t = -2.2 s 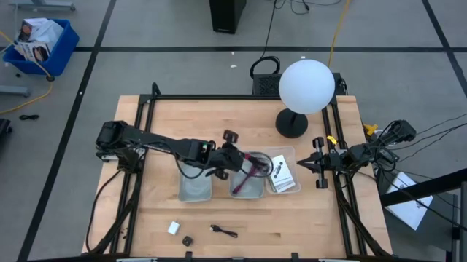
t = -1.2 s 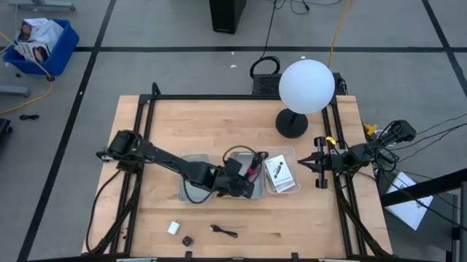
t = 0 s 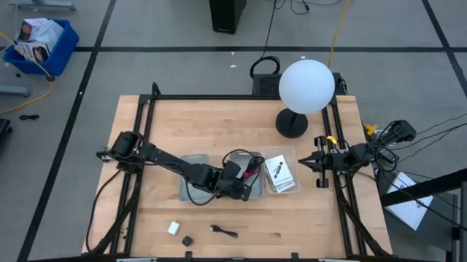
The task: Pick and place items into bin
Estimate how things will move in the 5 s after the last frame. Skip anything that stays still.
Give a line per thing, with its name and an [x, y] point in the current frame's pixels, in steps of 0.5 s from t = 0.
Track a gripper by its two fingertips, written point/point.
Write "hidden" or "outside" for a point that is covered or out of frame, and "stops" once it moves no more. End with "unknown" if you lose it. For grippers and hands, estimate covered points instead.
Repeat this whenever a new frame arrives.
small black USB cable: [224, 231] [224, 231] [224, 231] [224, 231] [224, 231] [224, 231] [224, 231] [224, 231] [225, 230] [237, 218] [245, 200]
robot's left gripper: [242, 181]/[243, 182] [241, 182]/[243, 183] [243, 181]/[247, 184] [241, 201]/[242, 208] [227, 220]/[228, 228] [223, 228]/[223, 235] [224, 221]/[224, 234] [223, 225]/[222, 237] [223, 228]/[222, 235] [231, 230]/[231, 230] [256, 182]/[257, 182]

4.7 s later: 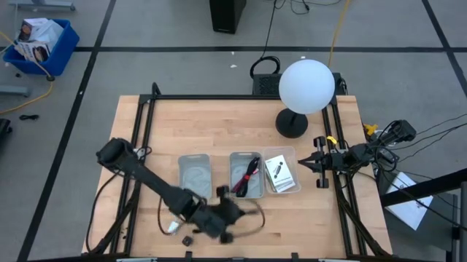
small black USB cable: [244, 213] [246, 192] [248, 181] stops
robot's left gripper: [245, 211]/[246, 212] [258, 179]/[258, 180] [249, 175]/[250, 176] [245, 176]/[247, 178] [244, 174]/[247, 179] [235, 170]/[238, 174] [229, 185]/[230, 190] [198, 209]/[199, 216] [194, 234]/[195, 240] [193, 229]/[195, 245] [189, 232]/[188, 251]

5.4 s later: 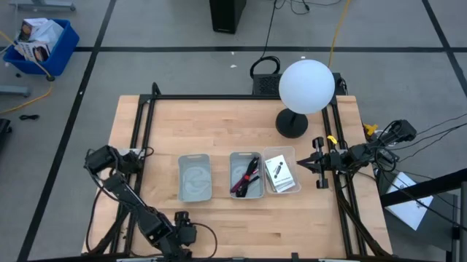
robot's left gripper: [192, 232]/[189, 251] [190, 235]/[188, 247] [195, 233]/[193, 242] [203, 184]/[203, 192] [199, 173]/[201, 180] [195, 175]/[198, 182] [193, 175]/[197, 182] [194, 173]/[198, 180] [192, 171]/[199, 181] [171, 212]/[178, 220] [170, 226]/[185, 236]

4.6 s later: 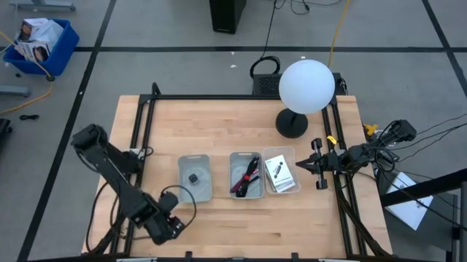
white charger: hidden [174, 228] hidden hidden [196, 203] [198, 171] [199, 166] [199, 169] stops
robot's left gripper: [168, 216]/[177, 224] [170, 226]/[185, 236] [170, 223]/[181, 232] [173, 226]/[178, 232] [195, 211]/[199, 218] [194, 162]/[201, 168] [194, 163]/[200, 168] [196, 165]/[202, 169] [198, 165]/[203, 170] [196, 164]/[205, 171] [218, 182]/[221, 187]

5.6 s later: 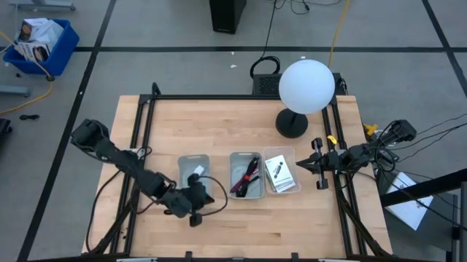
robot's left gripper: [215, 201]/[215, 201] [228, 183]/[228, 184] [203, 151]/[203, 152] [193, 154]/[193, 154] [186, 151]/[186, 151] [185, 152]/[185, 152] [186, 153]/[186, 153] [186, 154]/[186, 154] stops
robot's right gripper: [296, 163]/[296, 163] [297, 163]/[297, 163] [298, 162]/[298, 162] [297, 157]/[297, 157] [296, 160]/[296, 160] [293, 158]/[293, 158] [292, 154]/[292, 154] stops

